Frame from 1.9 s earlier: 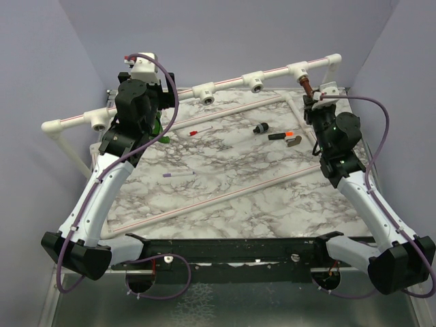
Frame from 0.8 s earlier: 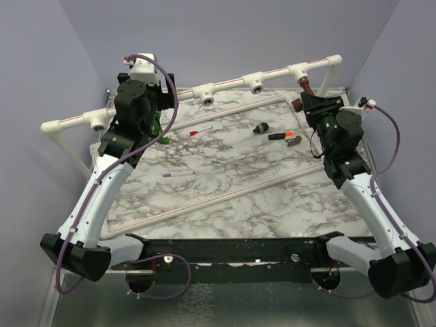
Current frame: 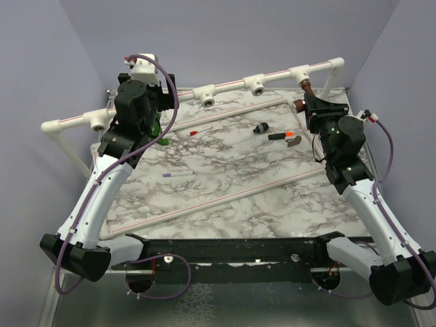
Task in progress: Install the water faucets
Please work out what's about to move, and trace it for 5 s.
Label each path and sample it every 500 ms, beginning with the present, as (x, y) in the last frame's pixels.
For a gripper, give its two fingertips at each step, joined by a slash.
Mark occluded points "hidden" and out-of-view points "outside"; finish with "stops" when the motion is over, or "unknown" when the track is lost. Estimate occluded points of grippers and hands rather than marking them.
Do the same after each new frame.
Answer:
robot's right gripper: (306, 95)/(305, 101) (308, 90)/(308, 107) (310, 101)/(318, 116) (321, 110)/(347, 112) (313, 119)/(337, 102) (315, 114)/(328, 95) (310, 104)/(317, 88) (311, 98)/(312, 94) (307, 100)/(313, 95) (305, 100)/(313, 98) (303, 99)/(310, 102)

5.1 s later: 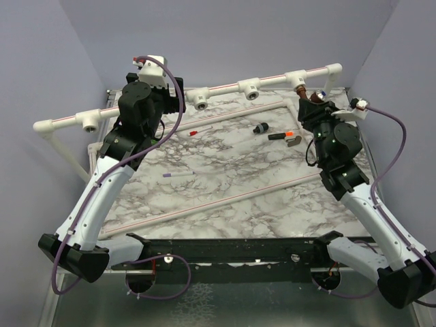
robot's right gripper: (302, 99)/(308, 103) (301, 100)/(302, 106) (304, 100)/(304, 107) (300, 101)/(305, 116) (306, 105)/(322, 115) (309, 108)/(337, 104) (311, 119)/(333, 99) (313, 119)/(320, 100) (309, 109)/(311, 93) (312, 101)/(315, 95) (303, 105)/(311, 99)

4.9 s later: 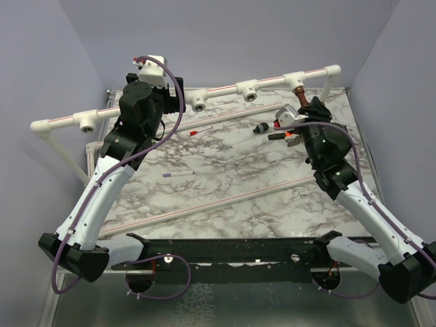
robot's right gripper: (307, 103)/(314, 97) (296, 105)/(306, 103) (294, 103)/(299, 107) (295, 102)/(294, 109) (297, 103)/(295, 112) (295, 107)/(293, 124) (306, 118)/(313, 131) (313, 120)/(338, 121) (307, 127)/(329, 109) (304, 124)/(316, 104) (302, 114)/(311, 99)

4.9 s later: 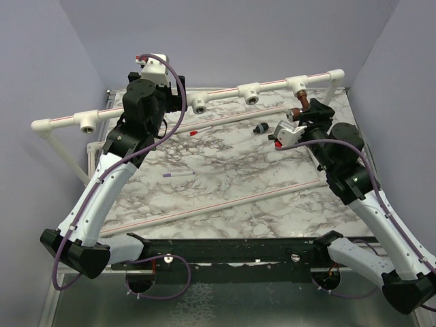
robot's right gripper: (302, 116)/(311, 99) (302, 109)/(306, 103) (298, 109)/(305, 105) (296, 109)/(304, 108) (296, 109)/(300, 112) (298, 108)/(298, 113) (297, 111)/(297, 122) (303, 116)/(307, 129) (313, 123)/(328, 131) (321, 122)/(348, 113) (317, 128)/(333, 109)

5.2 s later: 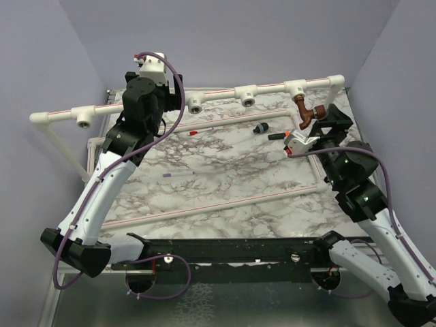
robot's right gripper: (316, 123)/(330, 104) (310, 112)/(314, 98) (312, 110)/(317, 102) (302, 113)/(313, 109) (294, 113)/(303, 115) (293, 111)/(296, 117) (294, 108)/(292, 115) (300, 107)/(298, 122) (307, 114)/(313, 129) (315, 119)/(336, 125) (315, 129)/(344, 113)

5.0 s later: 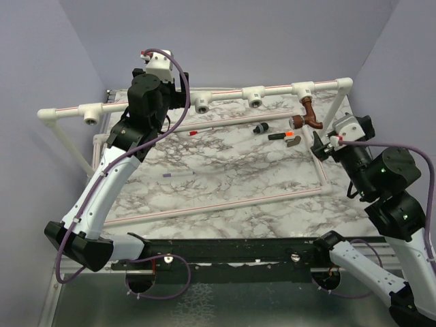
brown faucet: (307, 117) (307, 117) (307, 117) (308, 115) (311, 114) (313, 114) (315, 115) (318, 117) stops
robot's right gripper: (314, 130)/(343, 113) (306, 136)/(321, 114) (304, 118)/(313, 104) (307, 111)/(311, 107) (302, 112)/(310, 110) (298, 111)/(304, 113) (299, 111)/(300, 116) (290, 113)/(290, 126) (303, 117)/(313, 130) (320, 115)/(346, 117) (307, 140)/(330, 119)

